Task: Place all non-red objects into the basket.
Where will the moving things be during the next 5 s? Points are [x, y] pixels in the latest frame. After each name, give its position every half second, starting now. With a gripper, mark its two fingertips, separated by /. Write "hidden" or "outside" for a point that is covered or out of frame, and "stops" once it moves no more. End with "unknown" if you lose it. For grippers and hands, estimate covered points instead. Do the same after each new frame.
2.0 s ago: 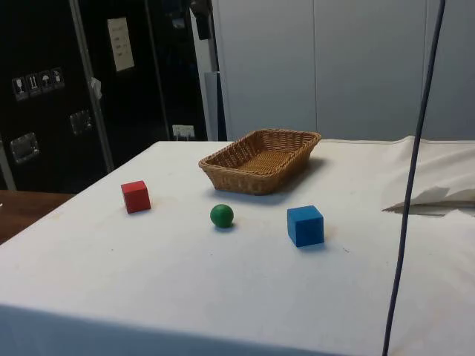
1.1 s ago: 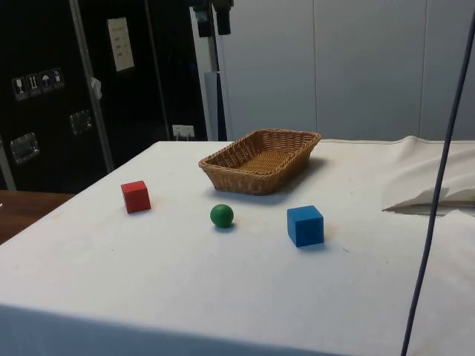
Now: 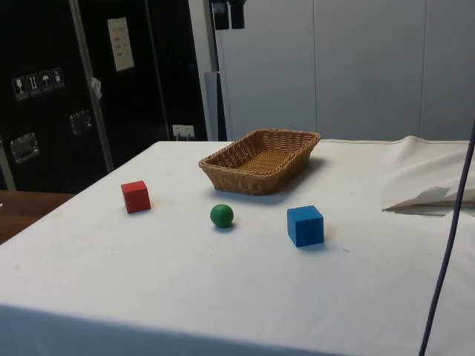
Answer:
robot gripper: [222, 28]/[238, 27] [229, 26]/[243, 26] [237, 25]/[249, 24] [246, 28]/[252, 26] [257, 40]/[258, 38] [269, 56]/[265, 51] [281, 72]/[272, 65] [291, 98]/[279, 89] [298, 123]/[284, 111] [306, 144]/[291, 132] [310, 165]/[295, 151]

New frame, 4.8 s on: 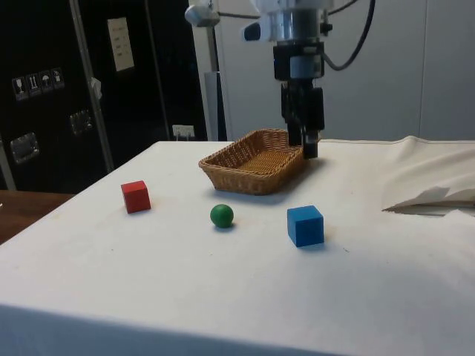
blue cube: [305, 225] [305, 225] [305, 225] [305, 225] [305, 225] [305, 225] [305, 225] [304, 221] [302, 217] [301, 212] [296, 192]
robot gripper: [310, 156]/[295, 144] [310, 181]/[295, 166] [311, 187]/[296, 171] [307, 207]/[293, 188] [310, 220]/[295, 199] [311, 231]/[297, 210] [310, 240]/[296, 218] [307, 235]/[296, 215] [305, 230]/[297, 212] [303, 225]/[297, 209] [298, 205]/[292, 190]

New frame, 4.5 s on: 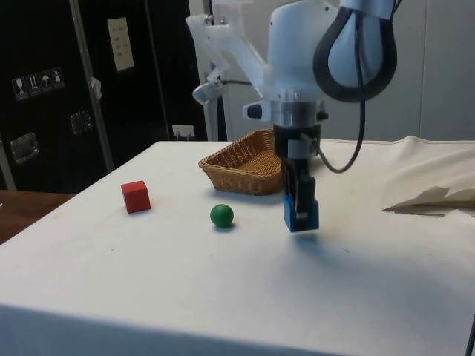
blue cube: [301, 212] [296, 192] [292, 172] [287, 152] [274, 148] [266, 143] [265, 141] [265, 139] [266, 136] stops
robot gripper: [303, 225]/[297, 209] [298, 205]/[292, 190] [293, 185]/[287, 171] [288, 165]/[283, 152] [274, 160]/[270, 149] [266, 154]/[263, 145] [264, 151]/[263, 143] [263, 149]/[263, 141] stops

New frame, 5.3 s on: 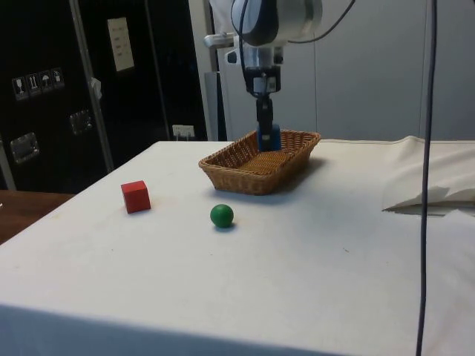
blue cube: [269, 137] [270, 143] [271, 148] [270, 154] stops
robot gripper: [266, 147]/[266, 140] [267, 152]/[268, 145] [268, 157]/[270, 150] [265, 159]/[269, 149] [264, 156]/[267, 147] [261, 147]/[265, 139] [259, 137]/[263, 129] [253, 127]/[258, 120] [248, 117]/[253, 111] [248, 114]/[252, 107] [246, 113]/[249, 104]

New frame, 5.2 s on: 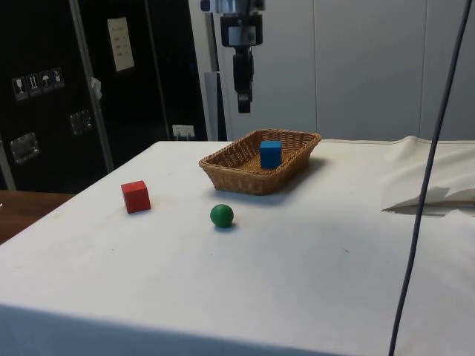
robot gripper: [244, 112]/[247, 102] [240, 121]/[243, 111] [232, 141]/[236, 131] [225, 158]/[230, 145] [219, 174]/[224, 160] [214, 190]/[219, 174] [212, 202]/[218, 185] [214, 209]/[220, 191] [216, 217]/[222, 198] [216, 223]/[221, 205] [216, 229]/[221, 211]

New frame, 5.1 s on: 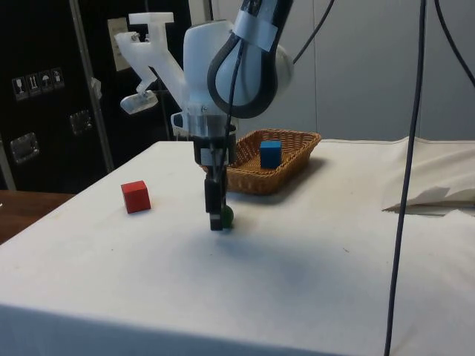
green ball: [222, 216] [221, 217] [219, 196] [216, 181] [220, 171] [223, 161] [228, 152] [237, 151] [240, 158] [240, 162] [241, 166]
robot gripper: [217, 229]/[221, 211] [217, 229]/[220, 218] [215, 207]/[218, 197] [212, 193]/[215, 182] [215, 181]/[219, 172] [218, 171]/[222, 163] [223, 162]/[227, 154] [233, 159]/[237, 152] [236, 167]/[240, 159] [236, 169]/[240, 160] [236, 171]/[240, 161]

